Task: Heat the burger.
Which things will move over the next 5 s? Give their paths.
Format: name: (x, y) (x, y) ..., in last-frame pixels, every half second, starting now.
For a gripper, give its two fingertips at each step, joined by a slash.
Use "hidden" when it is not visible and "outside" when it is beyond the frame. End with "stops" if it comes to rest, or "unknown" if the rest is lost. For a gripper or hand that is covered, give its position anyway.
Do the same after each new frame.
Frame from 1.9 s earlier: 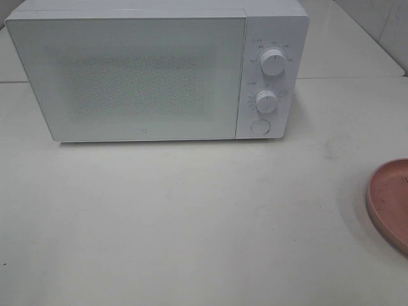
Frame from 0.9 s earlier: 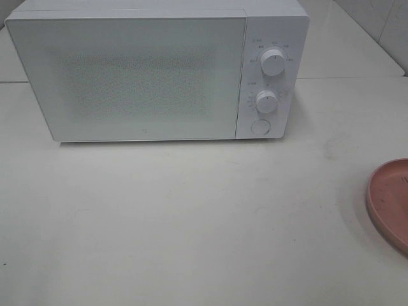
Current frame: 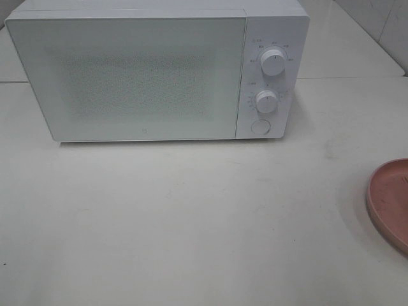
black robot gripper: outside outside (397, 101)/(403, 101) (379, 93)/(385, 93) (350, 81)/(356, 81) (320, 89)/(326, 89) (292, 117)/(298, 117) (283, 133)/(290, 133) (290, 127)/(295, 125) (304, 131)/(306, 127) (302, 153)/(302, 149)

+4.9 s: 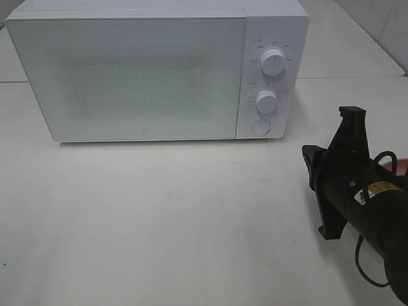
white microwave door: (132, 78) (132, 78) (132, 78) (132, 78) (132, 78) (132, 78) (132, 78) (131, 82) (121, 105) (86, 138) (66, 152)
black robot gripper: (304, 151)/(305, 147) (293, 159)/(293, 156) (282, 147)/(282, 144) (271, 135)/(271, 132) (262, 128)/(263, 124) (259, 126)/(260, 123) (258, 128)/(259, 124) (254, 128)/(254, 124) (254, 128)/(255, 124) (255, 127)/(256, 123) (258, 131)/(259, 127)

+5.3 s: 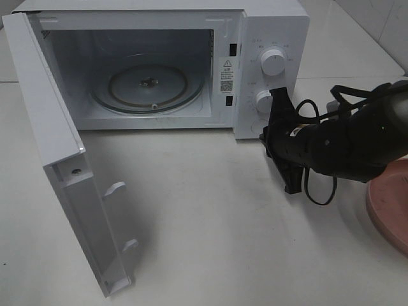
black robot gripper: (261, 137)/(262, 133) (258, 142)/(258, 138) (277, 168)/(279, 165) (306, 186)/(317, 180) (334, 199)/(356, 191) (363, 213)/(396, 201) (359, 224)/(402, 209) (349, 232)/(402, 217) (348, 236)/(394, 222) (369, 232)/(384, 224) (381, 230)/(388, 223)

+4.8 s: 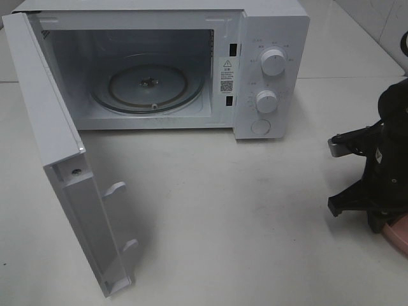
pink plate: (407, 210) (407, 201) (407, 193) (407, 185) (382, 176) (350, 167) (323, 160) (282, 158) (244, 157) (211, 152) (210, 150)
burger: hidden hidden hidden hidden hidden hidden (331, 133) (282, 129) (239, 127) (200, 124) (195, 122)
black robot gripper: (376, 233)/(384, 226) (388, 227)/(394, 220) (380, 215)/(386, 208) (371, 208)/(378, 201) (351, 204)/(355, 196) (327, 200)/(329, 191) (307, 196)/(309, 187) (285, 193)/(286, 184) (262, 190)/(263, 181) (241, 183)/(242, 174) (244, 176)/(245, 167)

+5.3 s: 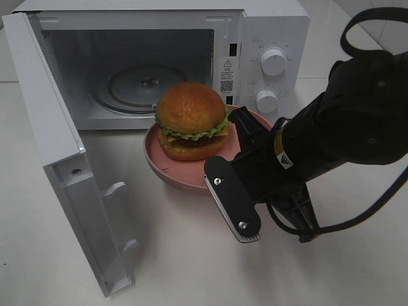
pink plate: (209, 149) (203, 156) (193, 139) (177, 127) (162, 114) (151, 106) (146, 98) (139, 86) (142, 80) (144, 77) (142, 82)
burger: (192, 121) (187, 130) (178, 112) (165, 100) (151, 88) (142, 80) (136, 75) (130, 64) (133, 59) (135, 57) (132, 60)
black robot gripper: (245, 172)/(247, 163) (245, 177)/(247, 168) (237, 158)/(239, 149) (218, 145)/(220, 137) (199, 132)/(200, 124) (183, 122)/(185, 115) (171, 114)/(172, 107) (158, 102)/(159, 95) (156, 97)/(157, 90) (156, 96)/(157, 88) (158, 111)/(158, 89)

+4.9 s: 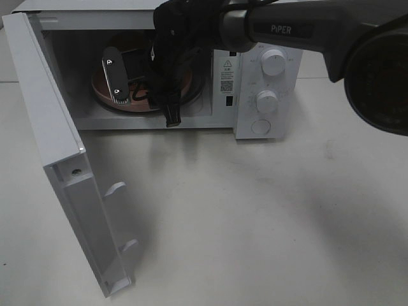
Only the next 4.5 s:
black robot gripper: (154, 106)/(155, 89) (175, 133)/(172, 89) (195, 147)/(192, 96) (216, 144)/(217, 103) (261, 151)/(261, 116) (319, 157)/(320, 109) (351, 150)/(362, 96) outside outside outside

